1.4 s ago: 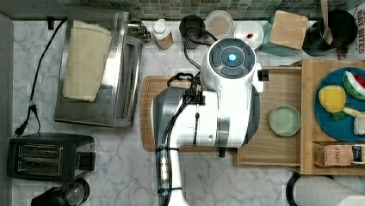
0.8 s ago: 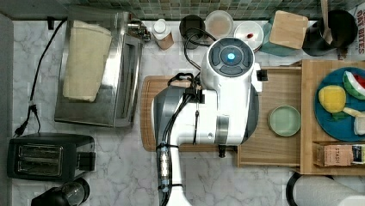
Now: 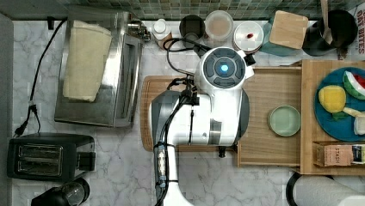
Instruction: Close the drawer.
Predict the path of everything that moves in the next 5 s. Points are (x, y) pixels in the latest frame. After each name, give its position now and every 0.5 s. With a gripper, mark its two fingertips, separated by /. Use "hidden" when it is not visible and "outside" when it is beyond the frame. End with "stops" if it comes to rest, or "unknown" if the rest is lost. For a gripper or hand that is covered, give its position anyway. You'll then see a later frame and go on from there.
wooden drawer with black handle: (268, 116) (268, 116) (268, 116) (268, 116) (268, 116) (269, 116) (273, 116) (284, 116) (302, 116) (317, 116) (326, 116)
small green bowl: (284, 121) (284, 121) (284, 121) (284, 121) (284, 121) (285, 121) (288, 121) (300, 121) hidden hidden hidden
gripper: (209, 88)/(204, 86) (204, 94)/(199, 94) (200, 108)/(195, 108) (202, 108)/(198, 108) (205, 109)/(200, 110) (212, 108)/(208, 108) (223, 106)/(219, 107) (235, 108)/(230, 109) (255, 108)/(250, 109) (282, 109)/(277, 110) (281, 108)/(276, 109)

